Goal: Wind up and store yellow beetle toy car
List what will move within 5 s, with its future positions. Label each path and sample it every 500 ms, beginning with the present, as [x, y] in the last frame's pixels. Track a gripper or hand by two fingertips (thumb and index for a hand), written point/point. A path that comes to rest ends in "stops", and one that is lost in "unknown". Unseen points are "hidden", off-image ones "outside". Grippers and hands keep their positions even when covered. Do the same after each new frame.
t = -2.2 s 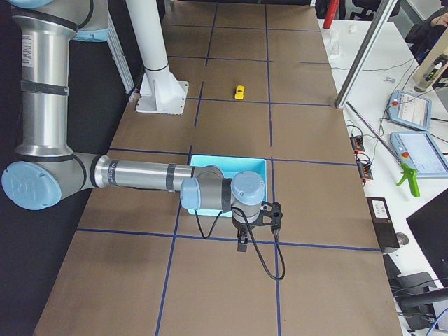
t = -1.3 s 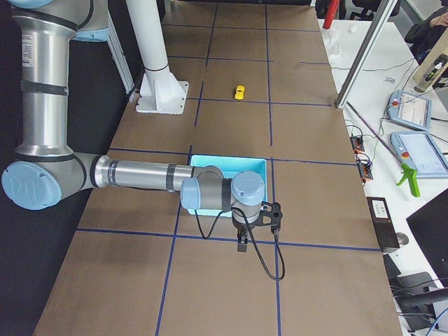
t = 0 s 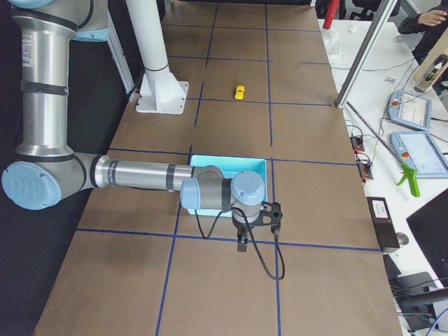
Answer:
robot's left gripper: outside/[262, 3] [264, 4]/[260, 10] [251, 20]/[242, 24] [239, 39]/[227, 41] [235, 53]/[223, 56] [241, 65]/[227, 68] [241, 76]/[226, 78] [241, 80]/[226, 80] [246, 83]/[231, 82] [249, 86]/[234, 85] [248, 89]/[234, 88]

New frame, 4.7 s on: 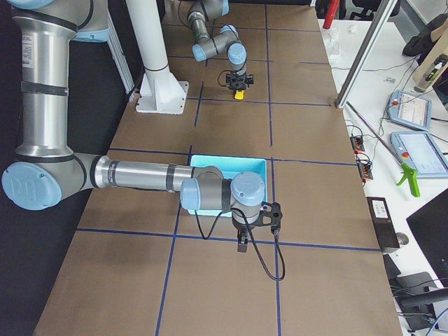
robot's left gripper: [248, 88]/[234, 87] [248, 90]/[234, 89] [248, 92]/[235, 91] [248, 94]/[236, 93] [246, 95]/[236, 94] [242, 97]/[235, 96] [243, 95]/[236, 95] [239, 99]/[232, 98] [238, 100]/[230, 99] [237, 99]/[230, 99] [240, 95]/[233, 94]

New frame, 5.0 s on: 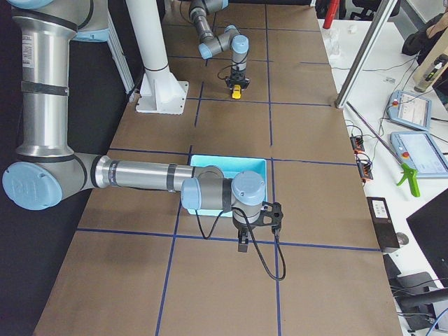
yellow beetle toy car: [237, 92] [236, 88] [235, 94] [232, 124] [229, 154] hidden [229, 155] stops
human hand: outside outside outside outside [445, 8]/[447, 10] [444, 4]/[447, 6] [440, 13]/[440, 21] [440, 15]/[440, 24] [442, 11]/[444, 20] [443, 10]/[446, 18] [443, 11]/[446, 16]
robot's left gripper: [240, 95]/[233, 94] [240, 90]/[233, 89] [244, 86]/[232, 85] [248, 81]/[233, 80] [249, 63]/[234, 64] [252, 34]/[239, 37] [247, 12]/[236, 16] outside outside outside outside
robot's right gripper: [245, 221]/[243, 246] [245, 221]/[243, 246] [245, 220]/[243, 245] [244, 219]/[243, 243] [245, 218]/[244, 243] [274, 190]/[275, 213] [282, 154]/[288, 173] [266, 131]/[276, 146] [255, 122]/[270, 133] [243, 128]/[262, 134] [230, 140]/[248, 143]

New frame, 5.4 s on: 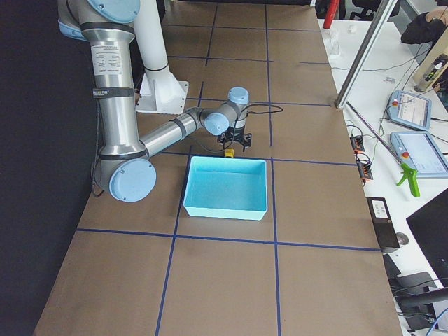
yellow beetle toy car: [229, 155] [229, 155] [229, 155] [228, 154] [228, 149] [231, 142] [234, 134] [229, 151] [223, 170] [218, 188] [218, 188]
robot's right gripper: [225, 148]/[243, 150] [222, 152]/[239, 154] [218, 155]/[236, 157] [218, 155]/[234, 157] [222, 149]/[230, 150] [224, 139]/[233, 140] [230, 129]/[239, 131] [218, 155]/[228, 156] [217, 184]/[227, 185] [214, 185]/[223, 186] [214, 183]/[223, 184]

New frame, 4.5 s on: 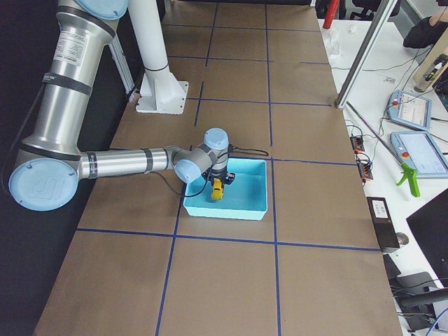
robot's right gripper: [214, 184]/[223, 186] [214, 183]/[223, 184] [211, 182]/[224, 185] [212, 177]/[231, 180] [223, 170]/[243, 178] [234, 172]/[248, 189] [235, 191]/[238, 214] [225, 207]/[223, 232] [230, 208]/[228, 233] [227, 213]/[226, 238] [224, 215]/[222, 240]

